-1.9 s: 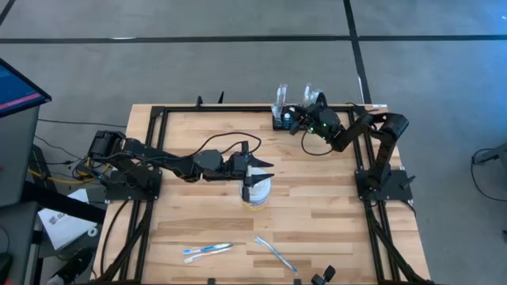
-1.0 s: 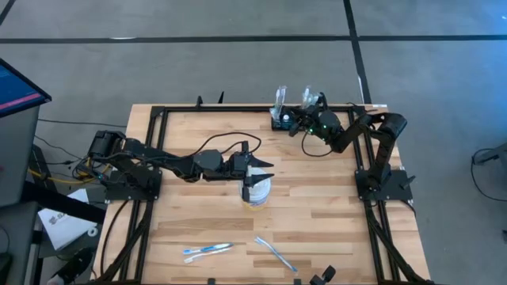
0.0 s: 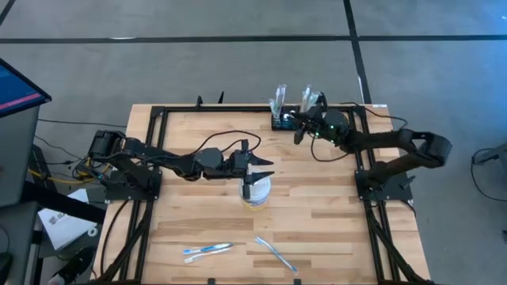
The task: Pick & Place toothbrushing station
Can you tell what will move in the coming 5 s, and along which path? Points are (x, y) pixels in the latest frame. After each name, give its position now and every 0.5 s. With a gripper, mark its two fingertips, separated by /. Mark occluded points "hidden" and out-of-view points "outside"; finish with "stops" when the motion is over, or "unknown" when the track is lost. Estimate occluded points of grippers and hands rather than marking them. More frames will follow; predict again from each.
robot's left gripper: (274, 164)/(274, 172) (270, 204)/(267, 212) (259, 234)/(254, 242) (256, 239)/(251, 247) (255, 239)/(251, 247) (251, 240)/(247, 248) (242, 253)/(237, 261) (239, 258)/(233, 266) stops
robot's right gripper: (287, 116)/(289, 113) (290, 136)/(292, 132) (288, 171)/(288, 166) (282, 219)/(281, 216) (275, 243)/(275, 240) (272, 246)/(273, 242) (268, 246)/(269, 242) (268, 244)/(269, 241) (267, 248)/(268, 244) stops

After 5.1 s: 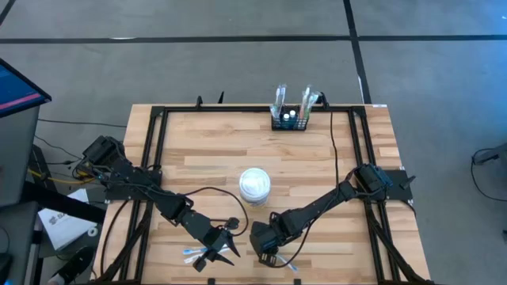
wrapped blue toothbrush: (276, 254) (276, 254) (280, 249) (281, 248) hidden hidden (293, 191) (301, 176) (311, 159) (317, 144) (314, 133)
robot's left gripper: (239, 258)/(233, 266) (239, 258)/(233, 266) (239, 258)/(233, 266) (239, 258)/(233, 266) (238, 258)/(233, 265) (239, 258)/(233, 265) (239, 258)/(233, 265) (239, 258)/(233, 265) (239, 257)/(234, 264) (245, 249)/(240, 257) (249, 242)/(245, 250)
robot's right gripper: (265, 247)/(266, 241) (267, 246)/(269, 240) (271, 242)/(271, 242) (269, 243)/(269, 243) (272, 231)/(272, 231) (282, 207)/(282, 207) (291, 186)/(291, 185) (300, 167)/(300, 167) (308, 148)/(308, 148) (313, 137)/(313, 137) (309, 122)/(309, 122)

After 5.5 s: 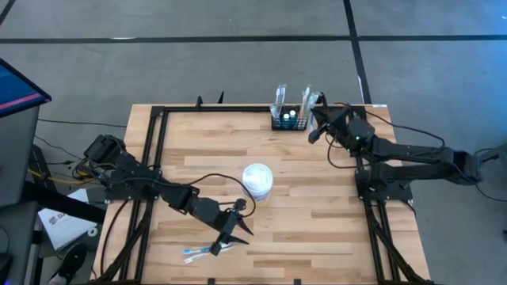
wrapped blue toothbrush: (312, 121) (309, 112) (307, 103) (310, 101) (312, 103) (309, 104) (305, 104) (303, 107) stops
robot's left gripper: (253, 235)/(249, 243) (248, 238)/(244, 246) (250, 229)/(246, 237) (251, 223)/(248, 230) stops
robot's right gripper: (312, 109)/(312, 109) (313, 101)/(313, 101) (307, 93)/(307, 93) (311, 91)/(311, 91) (319, 93)/(319, 93) (312, 95)/(312, 95) (306, 102)/(306, 102) (303, 107)/(304, 107) (301, 108)/(303, 106) (299, 110)/(301, 108) (298, 110)/(302, 108)

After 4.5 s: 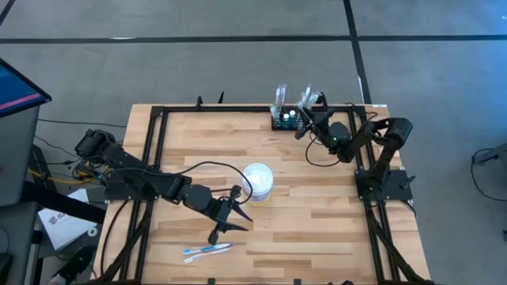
robot's left gripper: (252, 222)/(248, 230) (252, 222)/(248, 230) (252, 222)/(248, 230) (252, 222)/(248, 230) (252, 222)/(248, 230) (246, 233)/(242, 241) (225, 243)/(223, 250) (198, 246)/(199, 253) (186, 251)/(188, 257) (182, 254)/(184, 260) (179, 250)/(181, 256)
robot's right gripper: (299, 110)/(301, 108) (298, 110)/(302, 108) (296, 112)/(303, 107) (298, 112)/(304, 108) (301, 117)/(307, 113) (298, 129)/(303, 124) (298, 135)/(302, 130) (296, 139)/(300, 134) stops

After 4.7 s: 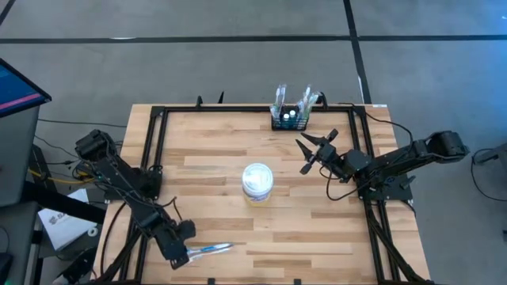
wrapped blue and white toothbrush: (208, 249) (208, 249) (208, 248) (208, 247) (208, 245) (210, 239) (213, 224) (216, 210) (221, 195) (228, 183) (233, 179)
robot's left gripper: (181, 252)/(183, 258) (179, 250)/(181, 256) (179, 252)/(181, 258) (182, 252)/(183, 254) (180, 255)/(180, 255) (187, 253)/(187, 253) (200, 247)/(200, 247) (207, 230)/(207, 230) (207, 214)/(207, 214) (218, 199)/(218, 199) (226, 185)/(226, 185)
robot's right gripper: (296, 140)/(300, 134) (296, 140)/(300, 135) (296, 140)/(300, 135) (295, 140)/(300, 135) (295, 141)/(299, 136) (295, 141)/(299, 135) (293, 144)/(297, 138) (289, 152)/(293, 145) (284, 161)/(287, 154) (262, 178)/(264, 170) (242, 186)/(244, 178)

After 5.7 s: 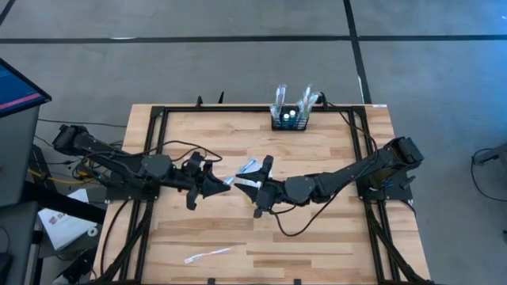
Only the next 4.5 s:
wrapped blue and white toothbrush: (239, 173) (239, 173) (239, 173) (242, 162) (246, 148) (255, 131) (268, 120) (277, 108) stops
robot's right gripper: (235, 183)/(236, 176) (234, 177)/(236, 170) (236, 176)/(236, 175) (236, 166)/(236, 166) (242, 149)/(242, 149) (252, 131)/(252, 131) (267, 118)/(267, 118) (276, 105)/(276, 105) (280, 97)/(280, 97) (277, 98)/(277, 98)

